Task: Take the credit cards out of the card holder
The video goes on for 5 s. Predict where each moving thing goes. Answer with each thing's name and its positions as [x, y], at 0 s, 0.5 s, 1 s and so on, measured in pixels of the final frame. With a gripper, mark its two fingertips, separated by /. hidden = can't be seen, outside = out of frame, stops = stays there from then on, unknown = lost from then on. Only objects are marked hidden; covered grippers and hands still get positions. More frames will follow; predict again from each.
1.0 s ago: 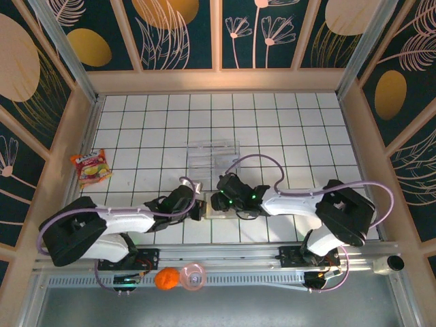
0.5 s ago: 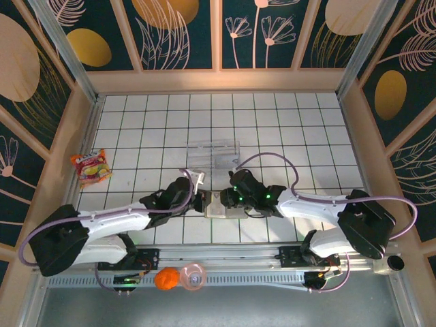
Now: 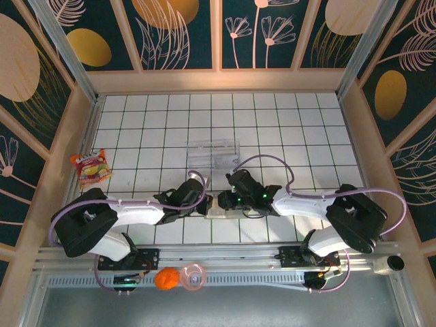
white credit card: hidden [221, 204] [222, 204] [228, 203] [224, 193] [219, 186] [220, 179] hidden hidden hidden hidden
robot's left gripper: [212, 196]/[212, 196] [210, 199]/[211, 199] [211, 199]/[211, 199] [210, 199]/[210, 199] [211, 184]/[218, 187] [215, 185]/[217, 185] [220, 168]/[220, 168] [223, 157]/[223, 158] [222, 152]/[223, 153] [226, 157]/[226, 158] [231, 155]/[231, 155]
robot's right gripper: [217, 197]/[221, 196] [219, 199]/[224, 199] [223, 199]/[223, 199] [233, 194]/[233, 194] [231, 182]/[231, 182] [224, 181]/[224, 181] [244, 175]/[246, 175] [265, 176]/[267, 176] stops

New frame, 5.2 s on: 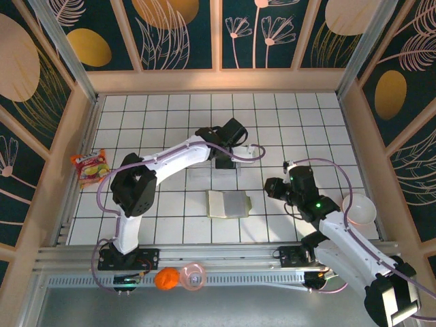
robot's left gripper: [231, 155]/[231, 155] [229, 157]/[229, 157] [228, 156]/[228, 156] [225, 156]/[225, 156] [225, 147]/[226, 157] [180, 96]/[206, 110] [112, 145]/[136, 135] [110, 155]/[133, 146] stops
robot's right gripper: [265, 179]/[267, 179] [266, 178]/[267, 179] [266, 178]/[267, 179] [266, 178]/[267, 179] [265, 178]/[268, 179] [256, 176]/[273, 179] [258, 167]/[279, 171] [264, 160]/[283, 165] [271, 151]/[294, 155] [304, 137]/[330, 147] [302, 146]/[326, 152]

